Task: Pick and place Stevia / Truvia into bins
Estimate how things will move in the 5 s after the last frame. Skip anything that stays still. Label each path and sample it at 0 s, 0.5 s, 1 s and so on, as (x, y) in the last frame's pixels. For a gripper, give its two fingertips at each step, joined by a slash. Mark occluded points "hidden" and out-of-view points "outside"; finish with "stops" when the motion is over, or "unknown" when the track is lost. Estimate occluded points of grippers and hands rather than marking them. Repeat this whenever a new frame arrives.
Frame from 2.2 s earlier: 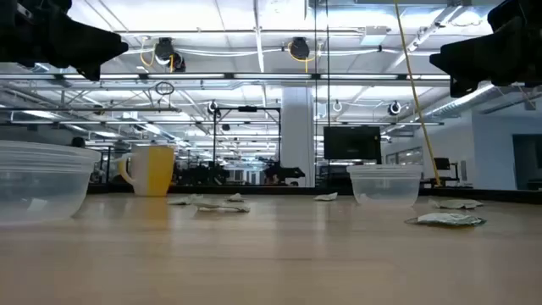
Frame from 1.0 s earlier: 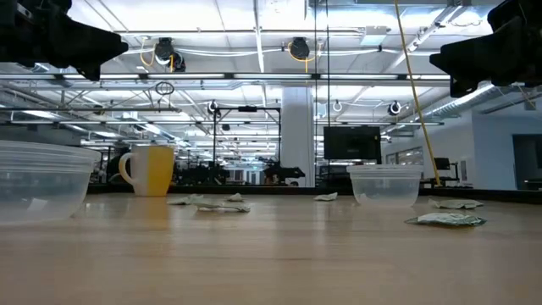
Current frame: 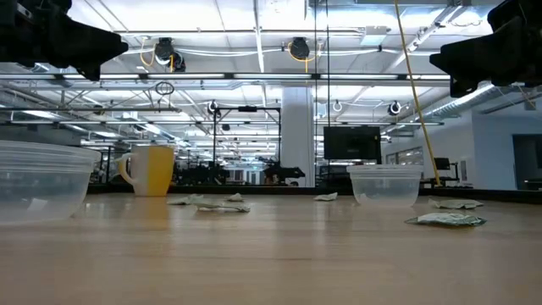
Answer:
robot's left gripper: (128, 47)/(121, 40) (132, 39)/(127, 30) (137, 59)/(134, 52) (152, 49)/(149, 42) (172, 34)/(170, 25) (173, 50)/(171, 45) (190, 49)/(191, 47) (192, 47)/(193, 45) (190, 53)/(190, 49) (190, 44)/(191, 39) (191, 40)/(191, 37)
robot's right gripper: (443, 64)/(435, 71) (443, 64)/(435, 71) (442, 52)/(434, 61) (429, 29)/(421, 39) (462, 34)/(452, 49) (469, 63)/(460, 76) (508, 108)/(502, 121) outside/(540, 115) outside outside outside

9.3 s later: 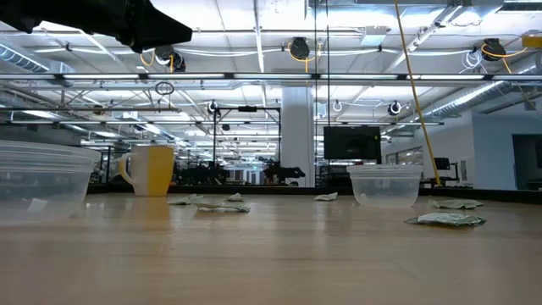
green and white sweetener packet: hidden hidden hidden hidden (413, 119) (374, 156) (380, 180) (379, 183) (380, 191) (381, 199) (381, 199)
robot's left gripper: (192, 36)/(192, 32) (192, 36)/(192, 32) (192, 36)/(192, 32) (192, 36)/(192, 32) (192, 36)/(192, 32) (192, 36)/(192, 32) (192, 36)/(192, 32) (192, 36)/(192, 32) (192, 35)/(192, 31) (191, 40)/(192, 33) (168, 123)/(170, 119)
robot's right gripper: outside outside outside outside (416, 90)/(416, 90) (384, 130)/(384, 130) (390, 153)/(390, 153) (391, 155)/(391, 156) (382, 144)/(384, 148) (356, 95)/(357, 101) (356, 94)/(356, 99)

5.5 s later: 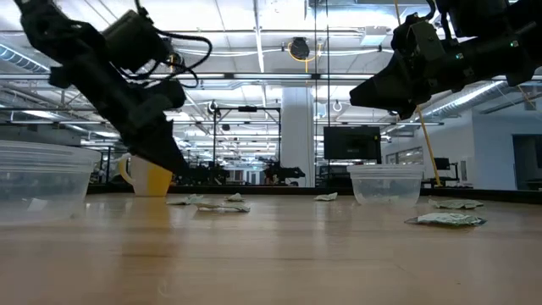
green and white sweetener packet: (185, 200) (185, 200) (183, 198) (192, 165) (98, 64) (47, 158) (27, 198) (24, 206) stops
robot's left gripper: (188, 173)/(190, 172) (196, 191)/(199, 191) (195, 197)/(197, 198) (213, 157)/(213, 157) (133, 68)/(132, 67) (80, 153)/(80, 153) (71, 158)/(68, 156) (61, 94)/(60, 92) outside outside outside
robot's right gripper: (355, 94)/(356, 100) (357, 97)/(357, 103) (358, 101)/(359, 106) (359, 104)/(360, 109) (362, 110)/(363, 115) (361, 108)/(362, 113) (360, 107)/(361, 112) (360, 106)/(361, 110) (360, 106)/(361, 111) (359, 104)/(359, 108) (356, 95)/(356, 100)

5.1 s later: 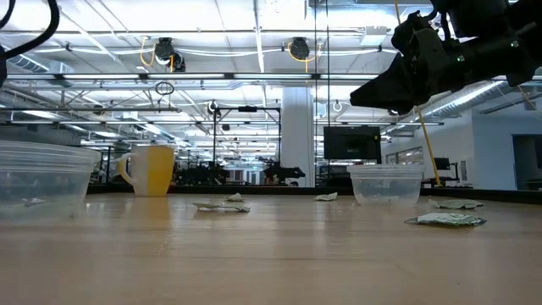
green and white sweetener packet: (24, 206) (24, 206) (24, 206) (24, 206) (24, 206) (24, 206) (29, 206) (42, 206) (55, 206) (63, 206) (63, 206)
clear plastic bin: (44, 181) (44, 181) (44, 181) (44, 181) (44, 181) (44, 181) (47, 181) (53, 182) (60, 182) stops
robot's left gripper: outside outside outside outside outside outside outside outside (63, 146)/(63, 146) (78, 149)/(76, 149) (74, 149)/(72, 149)

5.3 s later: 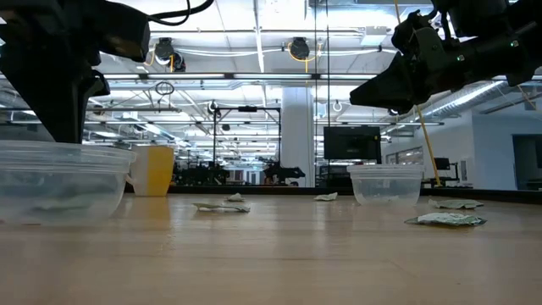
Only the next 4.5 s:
green and white sweetener packet: (85, 191) (80, 196) (76, 200) stops
robot's left gripper: (75, 150)/(71, 148) (114, 113)/(101, 104) (188, 75)/(186, 73) (206, 107)/(203, 105) (211, 117)/(209, 115) (222, 109)/(220, 107) stops
robot's right gripper: (356, 94)/(356, 99) (356, 94)/(356, 99) (356, 89)/(356, 94) (381, 100)/(380, 104) (470, 140)/(465, 148) (479, 170)/(479, 173) (473, 188)/(476, 194) (465, 182)/(468, 188) (465, 189)/(468, 194) (466, 193)/(466, 194)

